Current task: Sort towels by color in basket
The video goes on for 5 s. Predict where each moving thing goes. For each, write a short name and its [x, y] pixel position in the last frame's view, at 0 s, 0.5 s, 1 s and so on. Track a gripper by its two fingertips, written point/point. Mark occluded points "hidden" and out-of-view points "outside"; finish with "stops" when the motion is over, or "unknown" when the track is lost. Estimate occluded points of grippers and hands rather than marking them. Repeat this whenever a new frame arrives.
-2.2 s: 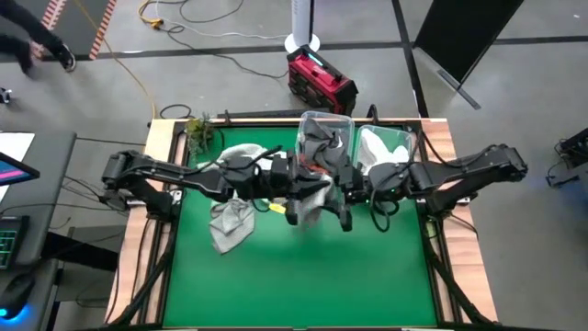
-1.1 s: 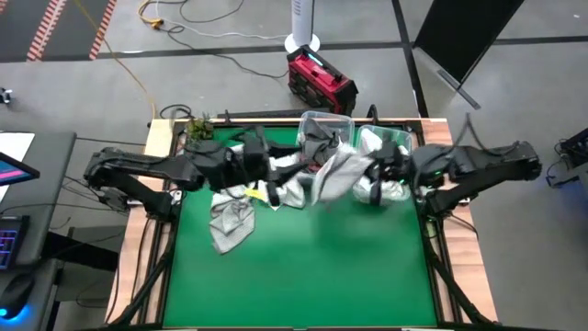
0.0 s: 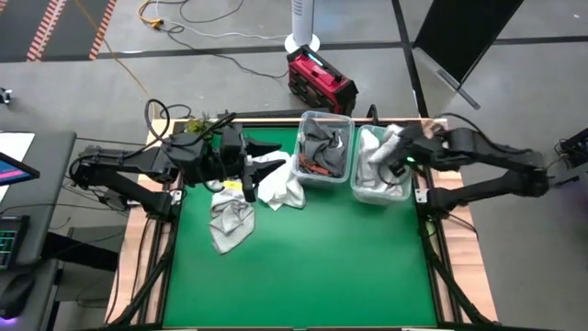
white towel: [277, 179] [277, 179] [277, 179] [277, 179] [277, 179] [277, 179] [278, 179] [284, 185] [303, 209] [310, 188] [301, 183]
light gray towel: [239, 165] [239, 165] [239, 165] [239, 165] [239, 165] [239, 165] [237, 165] [233, 170] [235, 173] [245, 183] [247, 186]
robot's left gripper: [282, 147]/[286, 160] [279, 168]/[280, 183] [278, 175]/[278, 190] [279, 166]/[281, 181] [264, 162]/[270, 172] [257, 173]/[264, 181] [261, 176]/[267, 184] [274, 198]/[275, 199] [300, 191]/[300, 191] [313, 180]/[313, 180] [315, 175]/[315, 175]
robot's right gripper: [403, 145]/[404, 144] [380, 162]/[381, 161] [378, 170]/[380, 168] [375, 173]/[383, 164] [374, 140]/[385, 131] [361, 142]/[370, 130] [330, 166]/[339, 151] [334, 167]/[343, 153] [335, 188]/[340, 171] [316, 197]/[320, 178] [300, 188]/[306, 167]

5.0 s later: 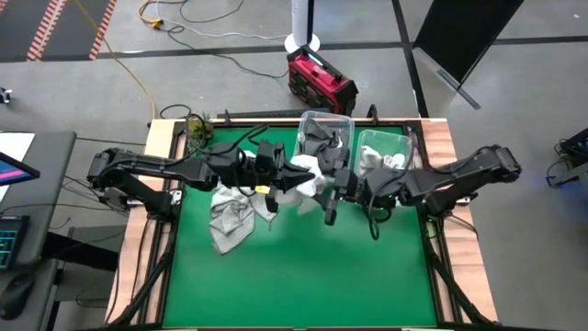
white towel: [301, 183] [332, 170] [363, 157] [393, 143] [387, 151] [381, 158] [375, 165] stops
robot's left gripper: [315, 175]/[315, 175] [314, 168]/[314, 173] [300, 154]/[300, 167] [294, 152]/[295, 164] [293, 147]/[295, 160] [293, 149]/[295, 161] [291, 150]/[292, 162] [275, 160]/[277, 170] [272, 165]/[275, 176] stops
robot's right gripper: [300, 188]/[306, 167] [297, 180]/[297, 179] [350, 150]/[351, 149] [395, 134]/[396, 133] [386, 170]/[386, 170] [386, 167]/[388, 166] [363, 178]/[364, 177] [359, 182]/[365, 176] [370, 175]/[380, 165] [374, 153]/[386, 143] [377, 180]/[388, 170]

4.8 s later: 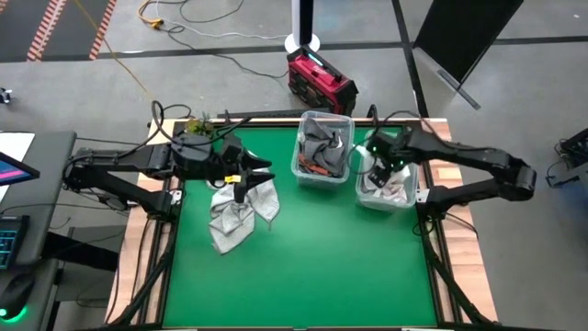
white towel: [379, 165] [379, 167] [379, 166] [381, 168] [383, 170] [385, 171] stops
robot's left gripper: [272, 165]/[275, 175] [271, 165]/[273, 175] [271, 165]/[273, 175] [271, 165]/[273, 175] [271, 164]/[273, 175] [270, 164]/[273, 176] [269, 166]/[272, 178] [262, 170]/[264, 182] [246, 177]/[251, 189] [246, 168]/[253, 176] [258, 182]/[262, 187]
robot's right gripper: [378, 173]/[389, 162] [376, 182]/[387, 173] [387, 175]/[398, 164] [362, 164]/[369, 149] [356, 161]/[357, 159] [394, 166]/[395, 166] [381, 186]/[381, 186] [378, 186]/[385, 181] [381, 163]/[393, 156] [361, 146]/[370, 135] [353, 162]/[361, 150]

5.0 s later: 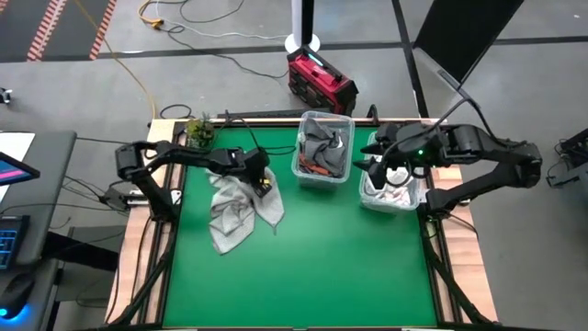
light gray towel: [254, 191] [277, 200] [295, 191] [320, 197] [333, 183] [337, 177] [363, 177] [388, 177] [387, 178] [380, 180] [376, 184]
clear basket with light towels: [390, 173] [390, 173] [390, 173] [390, 173] [390, 173] [390, 173] [390, 173] [390, 173] [387, 172] [383, 173] [377, 178]
robot's left gripper: [258, 182]/[262, 187] [282, 193]/[282, 193] [289, 178]/[289, 179] [324, 182]/[324, 183] [343, 164]/[343, 165] [341, 150]/[343, 164] [317, 146]/[320, 166] [298, 135]/[303, 153] [269, 127]/[272, 145] [243, 116]/[247, 135] [235, 115]/[239, 133]
robot's right gripper: [353, 162]/[361, 150] [356, 159]/[363, 145] [335, 174]/[337, 156] [322, 192]/[321, 173] [317, 183]/[317, 165] [323, 174]/[323, 172] [371, 145]/[371, 144] [390, 148]/[392, 148] [393, 160]/[395, 160] [370, 170]/[372, 170] [360, 186]/[361, 185]

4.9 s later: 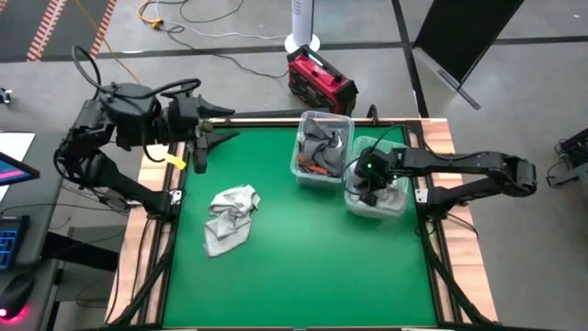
light gray towel: [377, 184] [376, 184] [377, 184] [390, 183] [395, 180] [394, 178] [390, 177] [375, 173] stops
clear basket with light towels: [377, 177] [377, 178] [377, 178] [389, 176] [394, 176] [394, 176] [390, 175] [374, 170] stops
robot's left gripper: [235, 114]/[239, 133] [235, 117]/[239, 134] [235, 120]/[239, 138] [235, 120]/[239, 138] [235, 120]/[239, 137] [236, 125]/[239, 142] [236, 130]/[239, 147] stops
robot's right gripper: [359, 186]/[360, 185] [366, 180]/[367, 179] [369, 193]/[369, 191] [373, 192]/[376, 187] [388, 177]/[396, 167] [391, 170]/[401, 161] [373, 175]/[383, 171] [356, 170]/[365, 165] [372, 161]/[380, 152] [370, 175]/[370, 163] [376, 181]/[376, 175]

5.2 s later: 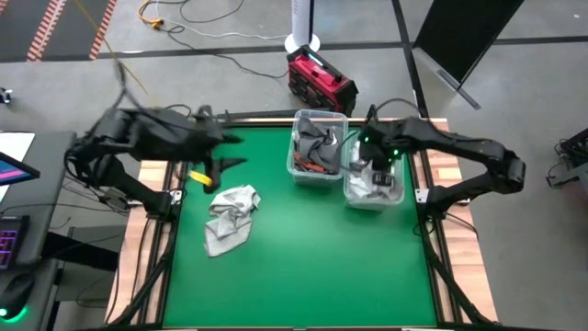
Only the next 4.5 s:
light gray towel: [230, 221] [230, 221] [230, 223] [235, 222] [290, 196] [308, 202] [320, 209] [324, 195] [334, 183] [368, 167]
robot's left gripper: [244, 141]/[247, 158] [242, 187]/[244, 200] [239, 212]/[242, 222] [245, 218]/[246, 218] [281, 188]/[281, 188] [315, 188]/[315, 189] [335, 174]/[335, 174] [339, 158]/[339, 158] [331, 151]/[332, 163] [308, 135]/[314, 154]
robot's right gripper: [374, 169]/[375, 164] [373, 151]/[375, 145] [375, 174]/[375, 168] [381, 171]/[382, 165] [346, 178]/[345, 170] [323, 189]/[322, 168] [322, 202]/[319, 180] [316, 185]/[315, 165] [331, 173]/[331, 171] [379, 142]/[380, 140]

